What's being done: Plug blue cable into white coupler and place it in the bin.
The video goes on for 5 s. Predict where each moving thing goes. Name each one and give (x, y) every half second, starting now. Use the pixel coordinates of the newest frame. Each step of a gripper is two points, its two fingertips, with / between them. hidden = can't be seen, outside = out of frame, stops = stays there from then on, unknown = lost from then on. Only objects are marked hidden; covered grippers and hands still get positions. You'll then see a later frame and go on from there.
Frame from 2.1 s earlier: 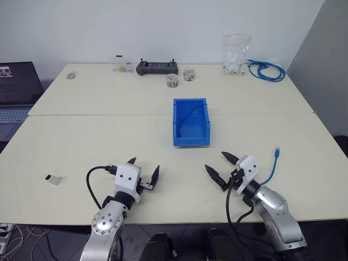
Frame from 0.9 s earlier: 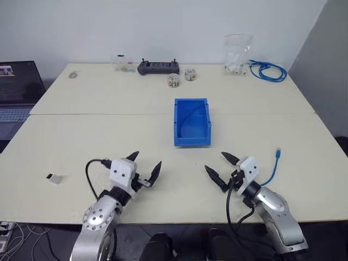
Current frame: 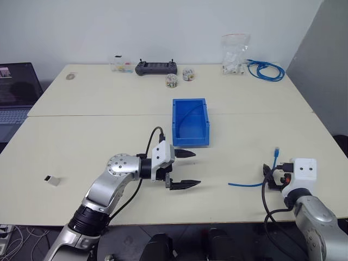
short blue ethernet cable: (264, 182) (264, 182) (268, 177) (260, 174) (214, 180) (205, 178) (205, 177) (206, 176) (223, 152) (241, 128) (248, 111)
left gripper: (196, 155)/(201, 182) (197, 158)/(202, 185) (186, 158)/(191, 184) (169, 161)/(175, 187) (145, 173)/(152, 198) (148, 168)/(155, 193) (162, 168)/(166, 190) (170, 176)/(170, 183) (182, 164)/(183, 169) (194, 152)/(196, 156) (198, 145)/(200, 148)
right gripper: (264, 164)/(286, 163) (269, 165)/(279, 165) (259, 161)/(262, 160) (233, 161)/(235, 159) (187, 178)/(187, 175) (180, 181)/(179, 170) (189, 185)/(190, 169) (193, 187)/(196, 170) (194, 178)/(198, 164) (195, 169)/(200, 157) (196, 156)/(200, 147)

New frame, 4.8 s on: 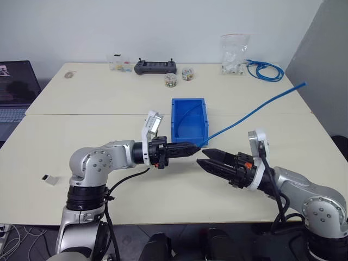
short blue ethernet cable: (248, 116) (249, 104) (250, 96) (251, 94) (252, 91) (248, 91) (237, 100) (227, 102) (222, 102) stops
white ethernet coupler: (52, 179) (52, 179) (52, 179) (52, 179) (52, 179) (52, 179) (52, 179) (47, 184) (52, 178) hidden hidden
left gripper: (198, 146)/(201, 149) (198, 144)/(200, 146) (197, 142)/(199, 144) (197, 144)/(200, 148) (197, 146)/(200, 152) (189, 147)/(191, 157) (148, 149)/(166, 153) (61, 195)/(92, 182) (48, 190)/(72, 172) (45, 189)/(67, 170) (46, 188)/(61, 174)
right gripper: (196, 160)/(201, 151) (195, 149)/(198, 141) (194, 142)/(196, 135) (193, 143)/(195, 138) (192, 144)/(194, 141) (195, 137)/(196, 134) (192, 141)/(193, 139) (187, 143)/(188, 141) (184, 143)/(185, 141) stops

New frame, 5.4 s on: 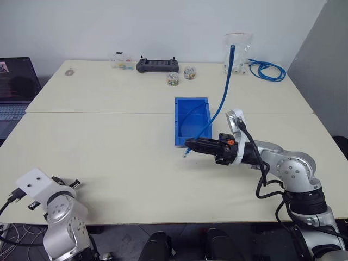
short blue ethernet cable: (222, 103) (225, 111) (225, 127) (208, 141) (188, 153) (184, 157) (177, 168) (186, 178) (183, 176) (186, 162) (187, 109)
white ethernet coupler: hidden hidden (176, 185) (179, 185) (182, 184) (183, 184) (182, 184) (180, 185) (181, 185) (183, 182) (188, 147)
left gripper: (48, 187)/(55, 178) (113, 159)/(118, 159) (169, 175)/(172, 184) (181, 180)/(184, 191) (184, 180)/(187, 189) (184, 179)/(188, 189) (184, 179)/(187, 189) (182, 180)/(185, 189) (182, 180)/(186, 190) (175, 174)/(180, 192) (164, 155)/(172, 175)
right gripper: (184, 143)/(185, 141) (188, 147)/(189, 145) (194, 154)/(196, 151) (188, 163)/(189, 161) (179, 173)/(180, 170) (178, 174)/(179, 171) (176, 174)/(178, 172) (177, 178)/(177, 175) (175, 179)/(176, 176) (179, 174)/(180, 171) (184, 137)/(185, 134)

